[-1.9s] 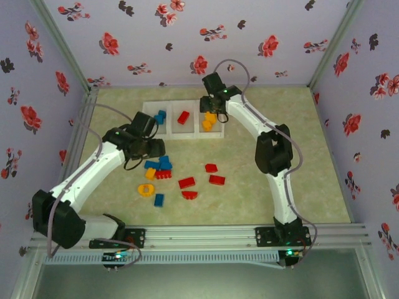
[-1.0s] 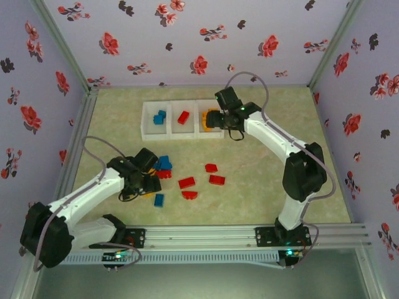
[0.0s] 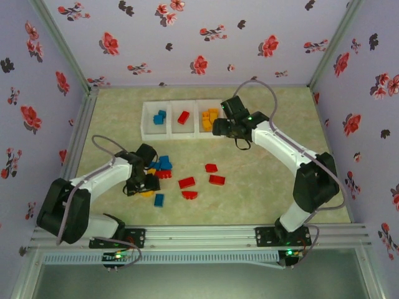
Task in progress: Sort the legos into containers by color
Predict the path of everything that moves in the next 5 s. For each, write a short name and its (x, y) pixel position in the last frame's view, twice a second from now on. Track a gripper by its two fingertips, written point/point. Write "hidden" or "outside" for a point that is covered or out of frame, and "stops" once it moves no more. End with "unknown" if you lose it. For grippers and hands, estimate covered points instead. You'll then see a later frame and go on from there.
yellow ring lego piece: (146, 190) (146, 183) (147, 173) hidden hidden (213, 125) stops
robot's left gripper: (138, 193)/(154, 189) (140, 191)/(153, 189) (143, 163)/(157, 161) (168, 124)/(181, 123) (199, 108)/(212, 109) (201, 106)/(217, 107) (169, 118)/(187, 119) (144, 140)/(163, 139) (140, 140)/(159, 138) stops
robot's right gripper: (218, 129)/(235, 131) (220, 127)/(237, 129) (224, 129)/(241, 131) (229, 132)/(247, 134) (233, 136)/(251, 139) (234, 138)/(252, 142) (219, 145)/(236, 147) (205, 149)/(221, 149) (203, 164)/(218, 162) (205, 169)/(220, 167) (207, 170)/(220, 168)

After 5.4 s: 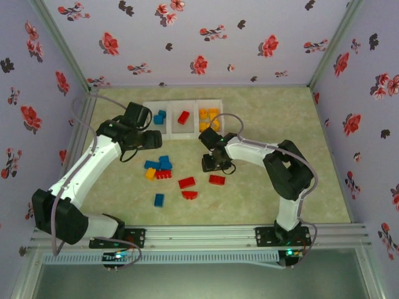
small red lego brick: (211, 167) hidden (186, 123) (189, 125) (189, 125) (189, 125) (189, 125) (189, 125) (189, 125) (189, 125) hidden
robot's left gripper: (138, 143)/(156, 141) (137, 144)/(155, 142) (137, 148)/(154, 146) (137, 151)/(154, 149) (150, 167)/(167, 165) (169, 183)/(188, 180) (180, 185)/(199, 180) (179, 183)/(199, 179) (178, 185)/(197, 181) (181, 181)/(194, 179) (176, 151)/(189, 150)
robot's right gripper: (208, 168)/(218, 167) (196, 143)/(206, 141) (179, 113)/(193, 112) (189, 121)/(204, 119) (200, 142)/(216, 140) (208, 151)/(224, 149) (220, 151)/(237, 150) stops

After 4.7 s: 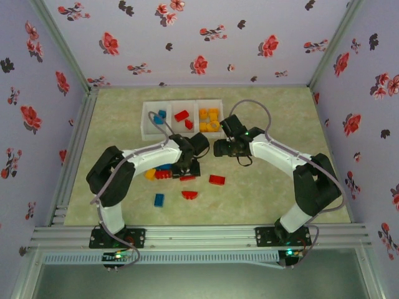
red rectangular lego brick: (187, 176) hidden (181, 117) (178, 124) stops
red rectangular lego brick: (217, 180) (217, 180) (217, 180) (217, 180) (217, 180) (217, 180) (215, 175) (203, 151) (191, 128) (184, 115) (185, 118)
robot's left gripper: (181, 176)/(193, 174) (172, 131)/(185, 130) (174, 112)/(189, 113) (170, 109)/(188, 109) (157, 122)/(176, 122) (152, 130)/(171, 129) (151, 130)/(171, 130) (149, 131)/(168, 130) (142, 138)/(162, 137) (140, 146)/(160, 144) (140, 148)/(160, 146)
robot's right gripper: (219, 151)/(235, 150) (220, 148)/(237, 148) (223, 151)/(239, 152) (219, 158)/(236, 158) (213, 172)/(233, 175) (209, 178)/(228, 180) (210, 178)/(223, 179) (199, 153)/(212, 151) (186, 115)/(199, 113) (178, 108)/(194, 105) (184, 112)/(201, 108)

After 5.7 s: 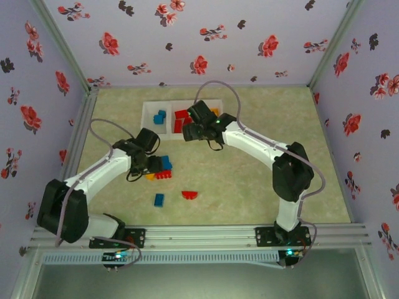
small yellow lego brick: (150, 174) (150, 174) (151, 174) (151, 174) (150, 175) (149, 171) (148, 166) hidden (200, 112) (203, 116) (205, 119)
red studded lego brick: (163, 174) (164, 174) (165, 173) (166, 172) (167, 174) (169, 179) stops
robot's left gripper: (142, 171)/(158, 168) (142, 175)/(156, 172) (146, 173)/(159, 171) (144, 173)/(157, 170) (144, 175)/(154, 172) (145, 175)/(152, 174) (146, 151)/(153, 149) (170, 119)/(177, 119) (198, 108)/(207, 108) (197, 106)/(210, 105) (154, 112)/(170, 110)
robot's right gripper: (189, 133)/(206, 130) (188, 134)/(205, 132) (189, 135)/(206, 133) (190, 136)/(207, 133) (189, 135)/(206, 133) (190, 135)/(207, 132) (200, 135)/(218, 133) (215, 139)/(233, 137) (219, 142)/(237, 140) (219, 142)/(237, 141) (189, 154)/(206, 151)

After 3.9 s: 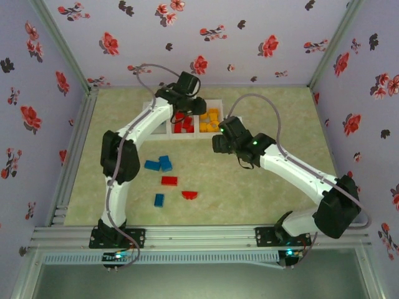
small yellow lego brick: (199, 111) (203, 115) (206, 118) (205, 119) (205, 119) (205, 119) (205, 119) (205, 119) hidden hidden hidden
small blue lego brick: (166, 166) (166, 166) (166, 166) (166, 166) hidden hidden hidden hidden hidden (153, 116) (152, 116)
robot's left gripper: (196, 109)/(202, 109) (199, 107)/(212, 106) (165, 106)/(180, 105) (128, 125)/(145, 120) (126, 126)/(143, 120) (125, 127)/(142, 122) (123, 128)/(141, 122) (123, 132)/(140, 127) (122, 137)/(139, 132) (124, 151)/(141, 145) (135, 160)/(153, 154)
robot's right gripper: (219, 141)/(237, 140) (219, 142)/(238, 141) (198, 151)/(215, 148) (165, 165)/(181, 160) (160, 170)/(175, 165) (160, 170)/(172, 166) (165, 166)/(173, 163) (163, 139)/(172, 136) (151, 114)/(160, 113) (159, 118)/(172, 117) (176, 121)/(191, 120)

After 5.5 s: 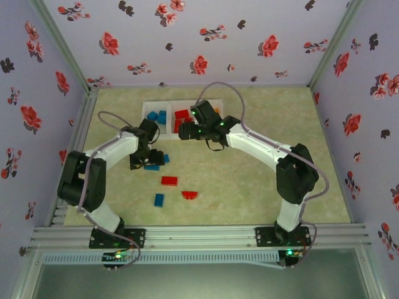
long blue lego brick: (152, 166) (152, 166) (152, 165) (152, 140) (154, 129) (156, 123) (158, 127) hidden hidden hidden hidden
robot's left gripper: (141, 167)/(159, 164) (144, 167)/(161, 167) (145, 164)/(159, 165) (144, 146)/(157, 147) (148, 123)/(160, 123) (148, 122)/(162, 122) (147, 121)/(162, 121) (145, 139)/(162, 137) (155, 150)/(169, 148) (157, 157)/(169, 155) (159, 159)/(169, 157)
robot's right gripper: (183, 132)/(200, 130) (184, 131)/(202, 130) (189, 131)/(207, 130) (192, 130)/(210, 129) (195, 131)/(214, 130) stops

